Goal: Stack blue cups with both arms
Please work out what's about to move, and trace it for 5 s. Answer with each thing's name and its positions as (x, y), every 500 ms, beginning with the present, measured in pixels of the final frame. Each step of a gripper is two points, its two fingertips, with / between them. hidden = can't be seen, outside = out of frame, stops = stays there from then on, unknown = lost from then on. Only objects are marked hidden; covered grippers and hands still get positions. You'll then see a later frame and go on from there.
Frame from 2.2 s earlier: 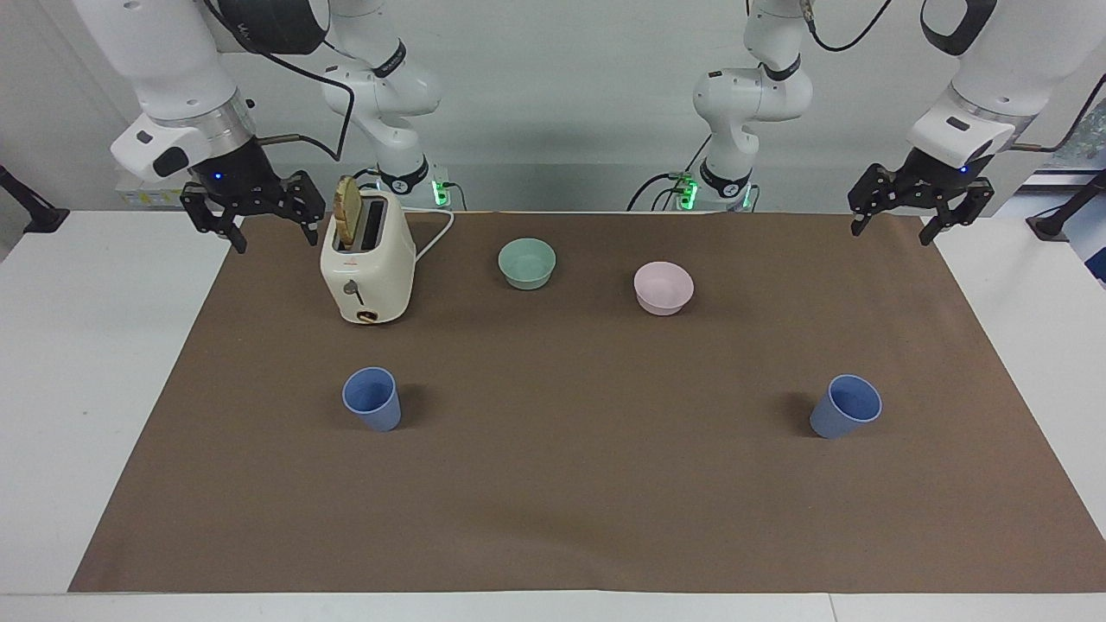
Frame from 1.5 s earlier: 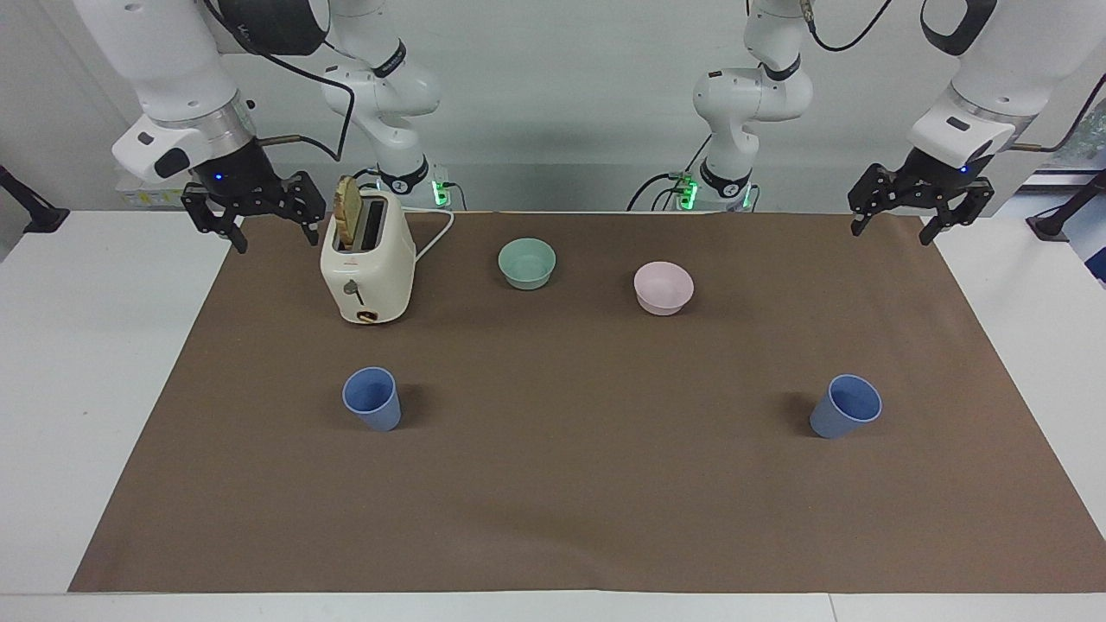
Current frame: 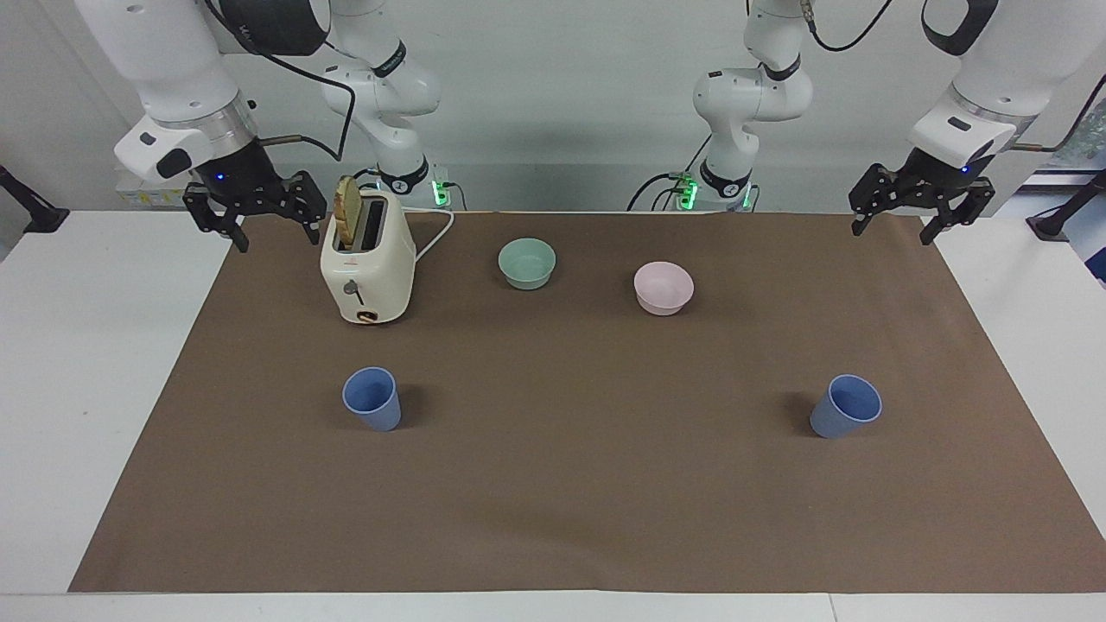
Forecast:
blue cup: (847, 406) (847, 406) (847, 406) (847, 406) (847, 406) (847, 406) (847, 406) (792, 392) (710, 379) (649, 377) (644, 377)
robot's left gripper: (861, 231)/(924, 239) (862, 231)/(925, 238) (865, 233)/(929, 240) (883, 283)/(947, 288) (884, 362)/(943, 366) (859, 393)/(910, 399) (866, 395)/(880, 397) (855, 384)/(857, 384) (717, 371)/(719, 372) (656, 366)/(660, 366) (641, 361)/(671, 364)

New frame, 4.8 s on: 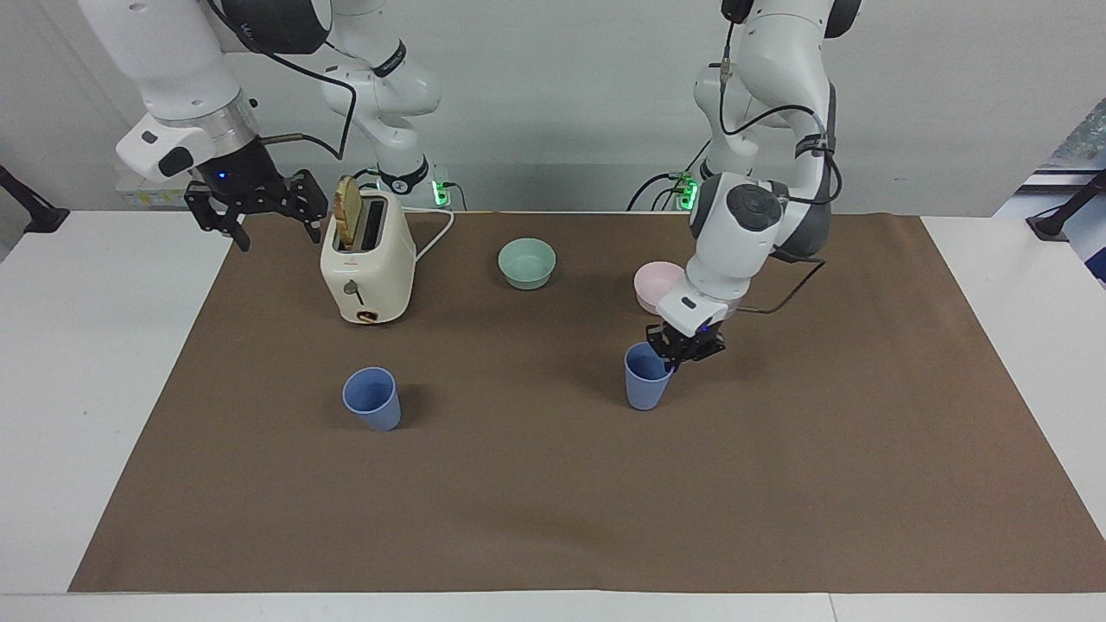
blue cup: (372, 399) (372, 399) (372, 399) (372, 399) (377, 391) (427, 378) (589, 327) (640, 320) (644, 335) (643, 340) (645, 349)
robot's left gripper: (649, 363)/(662, 364) (662, 346)/(713, 349) (805, 292)/(860, 292) (866, 243)/(927, 245) stops
robot's right gripper: (250, 247)/(315, 239) (266, 276)/(328, 269) (310, 362)/(364, 355) (329, 392)/(372, 387) (353, 392)/(356, 392) (454, 360)/(456, 361) (593, 313)/(596, 313) (617, 318)/(620, 318) (617, 330)/(620, 330) (614, 334)/(617, 335) (619, 342)/(621, 342)

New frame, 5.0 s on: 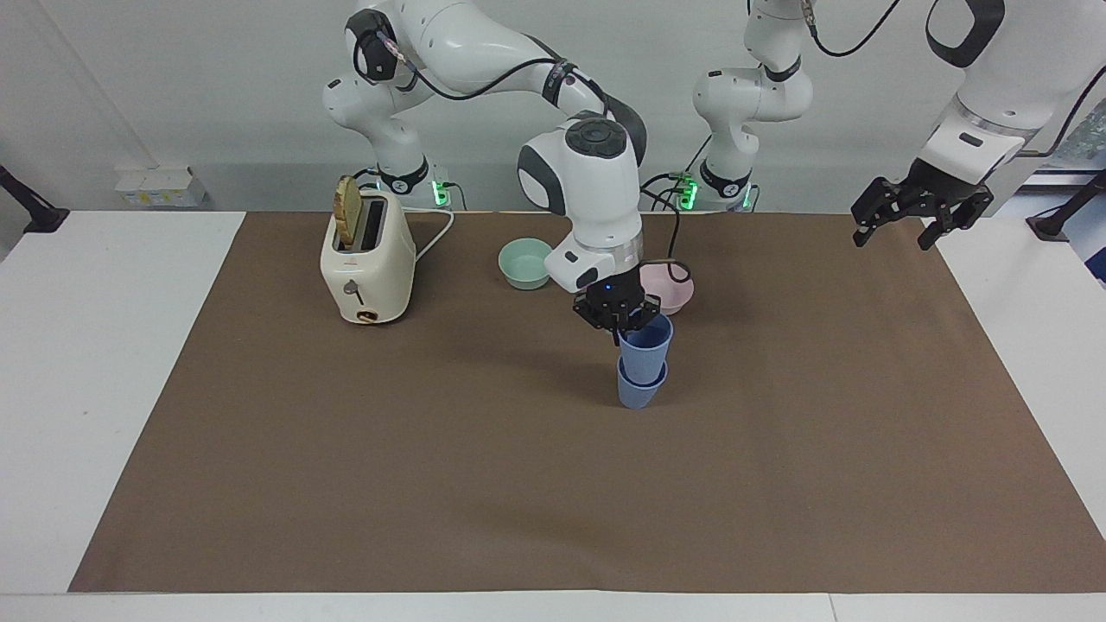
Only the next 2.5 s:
robot's right gripper: (619, 342)/(621, 342) (606, 344)/(629, 345) (542, 342)/(598, 350) (365, 289)/(431, 293) (231, 265)/(301, 267) (238, 256)/(305, 258)

